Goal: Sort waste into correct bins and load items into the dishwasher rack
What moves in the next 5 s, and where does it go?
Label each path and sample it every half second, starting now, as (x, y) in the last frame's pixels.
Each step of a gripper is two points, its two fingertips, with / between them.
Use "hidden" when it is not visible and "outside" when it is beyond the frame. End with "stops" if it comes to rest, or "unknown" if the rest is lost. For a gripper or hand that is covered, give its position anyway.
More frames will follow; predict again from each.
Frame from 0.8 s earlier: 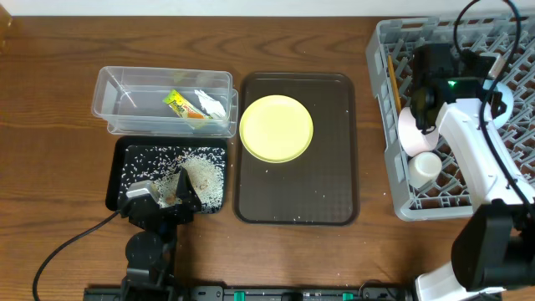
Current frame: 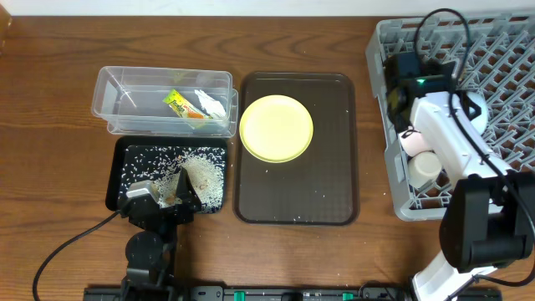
yellow plate: (276, 129) (276, 129) (276, 129) (289, 126) (373, 99) (500, 56) (503, 77) (486, 100) (458, 115) stops
light blue bowl: (467, 115) (455, 127) (447, 134) (447, 134) (447, 134) (447, 134) (447, 134) (447, 134) hidden (447, 134) (447, 134)
robot's right gripper: (476, 111)/(480, 111) (404, 119)/(425, 118) (293, 136)/(315, 135) (314, 142)/(314, 142) (411, 81)/(411, 81) outside outside (470, 83)/(490, 73) (387, 110)/(429, 92) (337, 163)/(384, 140) (389, 181)/(445, 162)

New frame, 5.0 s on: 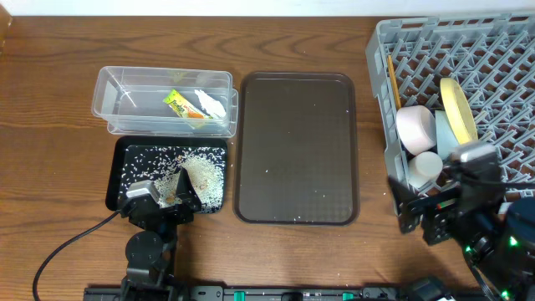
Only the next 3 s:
robot's right gripper: (389, 181)/(445, 162) (392, 187)/(442, 179) (371, 186)/(414, 179) (370, 177)/(413, 170) stops

